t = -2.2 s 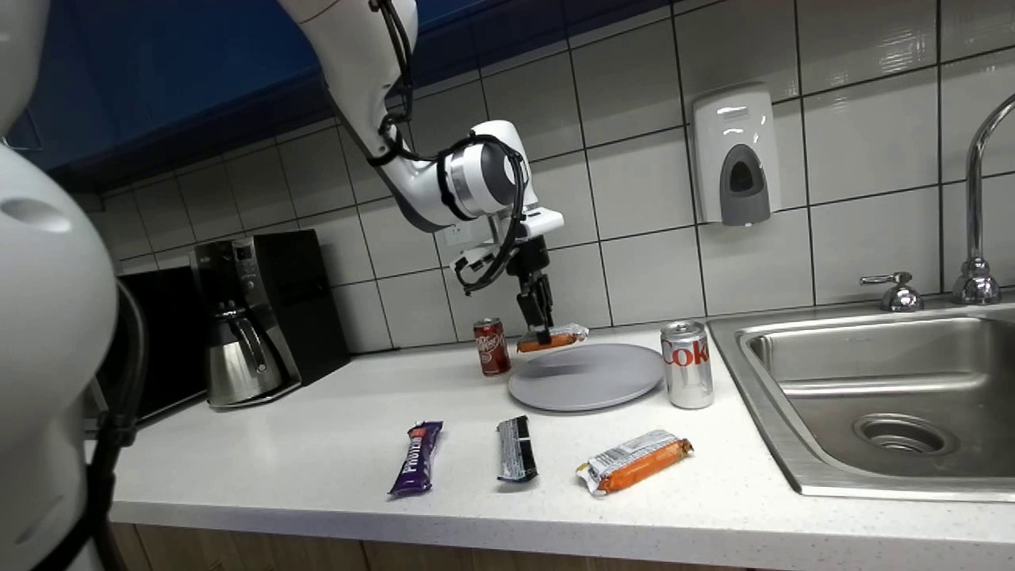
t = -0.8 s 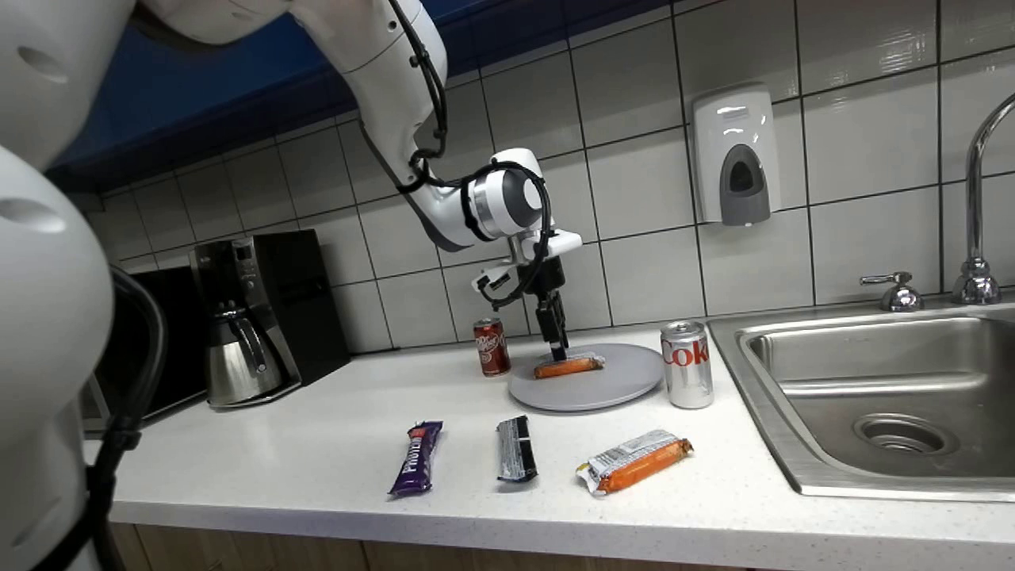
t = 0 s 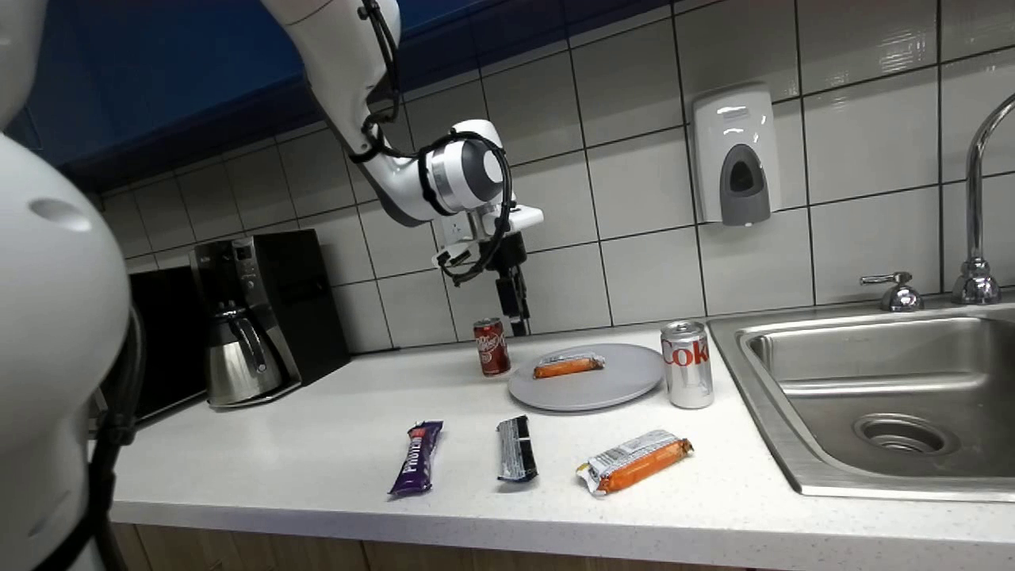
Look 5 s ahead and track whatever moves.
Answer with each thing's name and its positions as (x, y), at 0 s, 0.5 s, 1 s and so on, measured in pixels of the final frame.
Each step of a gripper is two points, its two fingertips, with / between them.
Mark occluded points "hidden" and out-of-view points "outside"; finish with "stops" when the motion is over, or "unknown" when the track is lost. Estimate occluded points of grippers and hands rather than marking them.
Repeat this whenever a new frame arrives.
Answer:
gripper: (523, 334)/(524, 319) (500, 330)/(499, 316) (471, 340)/(457, 330) (448, 357)/(416, 353) (446, 367)/(408, 367) (446, 367)/(407, 367) (442, 370)/(396, 377) (440, 383)/(392, 390) (441, 400)/(392, 405) (439, 428)/(389, 432) (441, 439)/(390, 442)

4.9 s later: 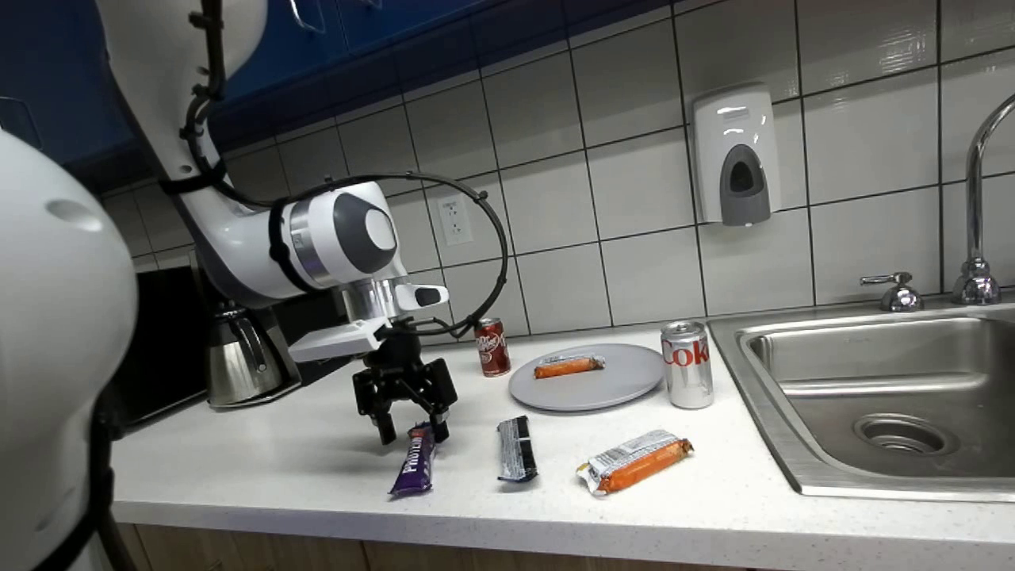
purple protein bar: (417, 458) (416, 453) (415, 448) (419, 439) (445, 411) (471, 384) (500, 366) (522, 362) (527, 359) (536, 367) (545, 375)
gripper: (441, 438)/(390, 441) (438, 446)/(403, 448) (428, 449)/(418, 450) (428, 433)/(420, 433) (453, 394)/(445, 394) (485, 371)/(477, 370) (511, 368)/(505, 367) (534, 366)/(529, 364) (537, 359)/(533, 357) (551, 374)/(547, 372) (559, 386)/(555, 383)

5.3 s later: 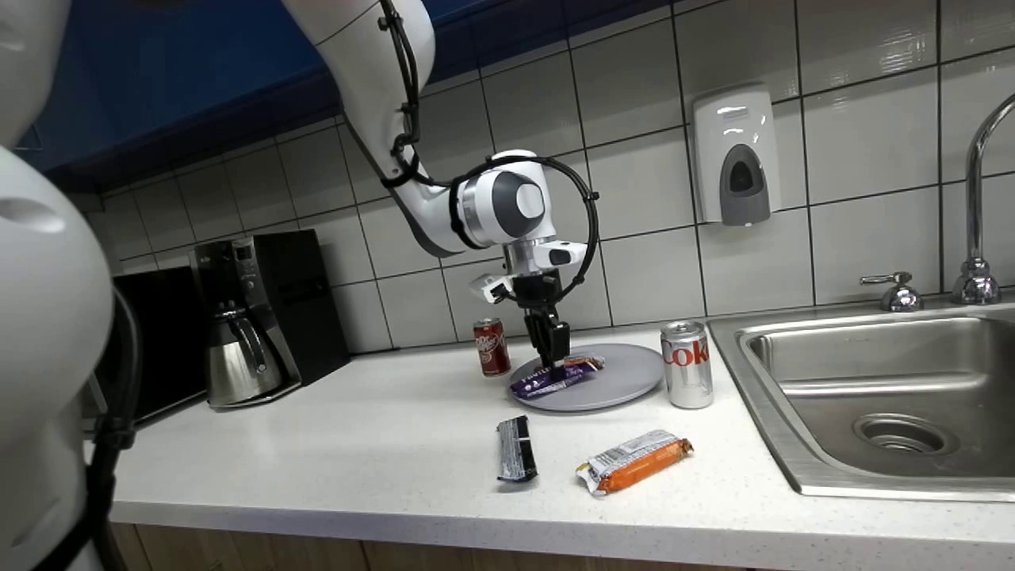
gripper: (560, 380)/(551, 375) (559, 368)/(537, 357) (554, 356)/(529, 347) (544, 356)/(513, 350) (526, 362)/(484, 362) (512, 371)/(459, 376) (512, 371)/(458, 376) (512, 371)/(458, 377) (511, 377)/(458, 381) (516, 380)/(460, 388) (539, 385)/(477, 397)

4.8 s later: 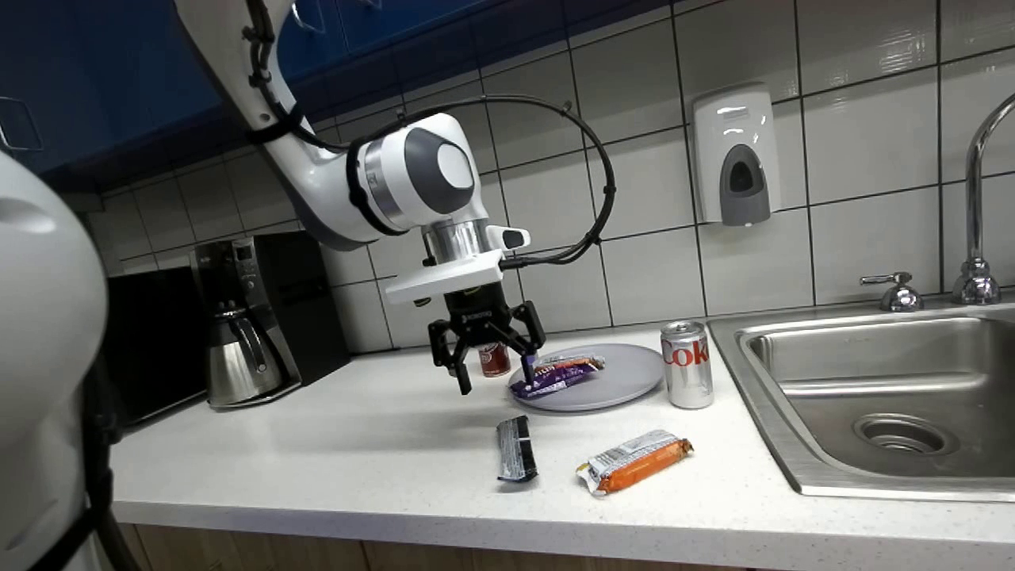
black and silver snack bar: (515, 449) (515, 449) (515, 449) (515, 449) (517, 438) (520, 423) (523, 407) (531, 385) (551, 358) (580, 348) (617, 352)
gripper: (529, 382)/(469, 392) (548, 395)/(485, 409) (550, 415)/(485, 429) (551, 425)/(487, 439) (538, 437)/(503, 445) (533, 439)/(510, 444) (534, 413)/(512, 418) (543, 378)/(522, 383) (563, 348)/(542, 353) (588, 342)/(568, 347) (628, 346)/(608, 352)

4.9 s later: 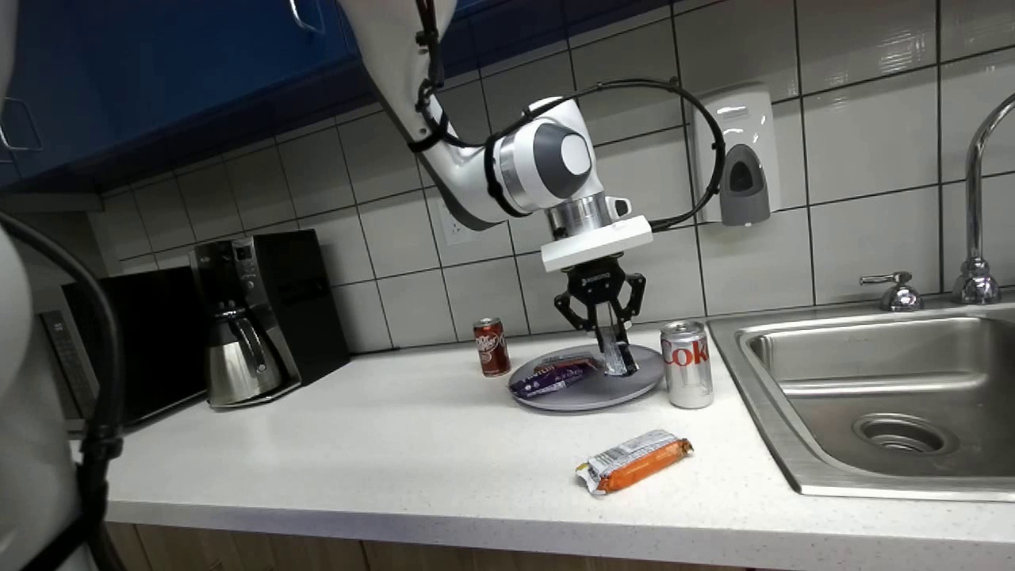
black and silver snack bar: (615, 351) (630, 358) (634, 363) (630, 372) stops
gripper: (623, 345)/(603, 351) (642, 354)/(623, 359) (642, 360)/(623, 365) (649, 349)/(611, 359) (643, 328)/(592, 339) (633, 302)/(580, 314) (620, 291)/(564, 303) (617, 291)/(560, 303) (618, 298)/(560, 307) (628, 304)/(567, 312) (619, 332)/(556, 334)

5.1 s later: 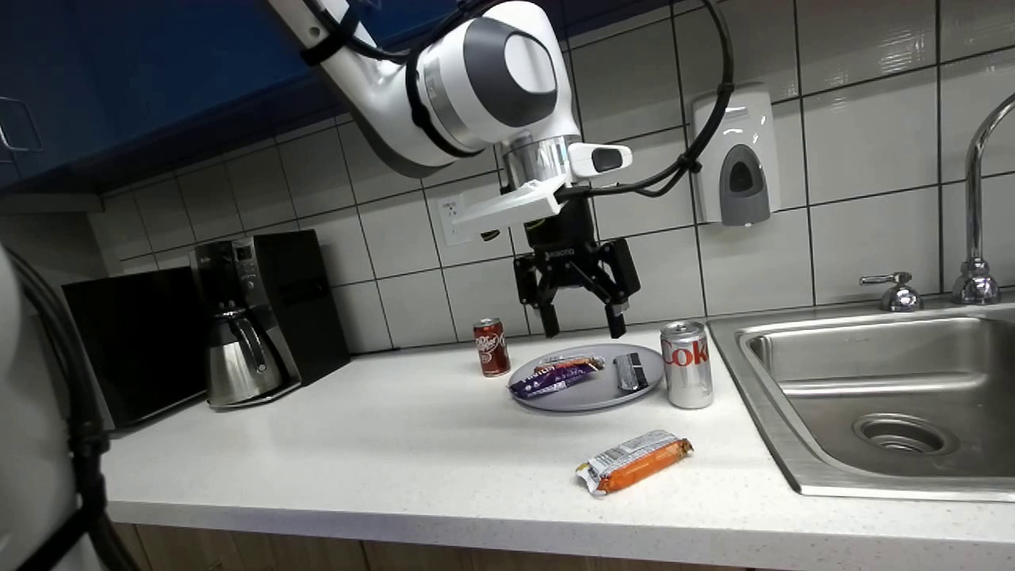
orange and white snack bar: (634, 462) (634, 462) (634, 462) (634, 462) (634, 462) (637, 465) (641, 468) (639, 451) (631, 413) (618, 382) (611, 363)
gripper: (618, 335)/(555, 337) (624, 371)/(558, 367) (642, 392)/(573, 386) (653, 430)/(586, 418) (673, 454)/(605, 439) (674, 466)/(611, 452) (662, 471)/(630, 463) (660, 460)/(629, 453) (649, 408)/(620, 405) (634, 373)/(607, 373) (622, 363)/(598, 363)

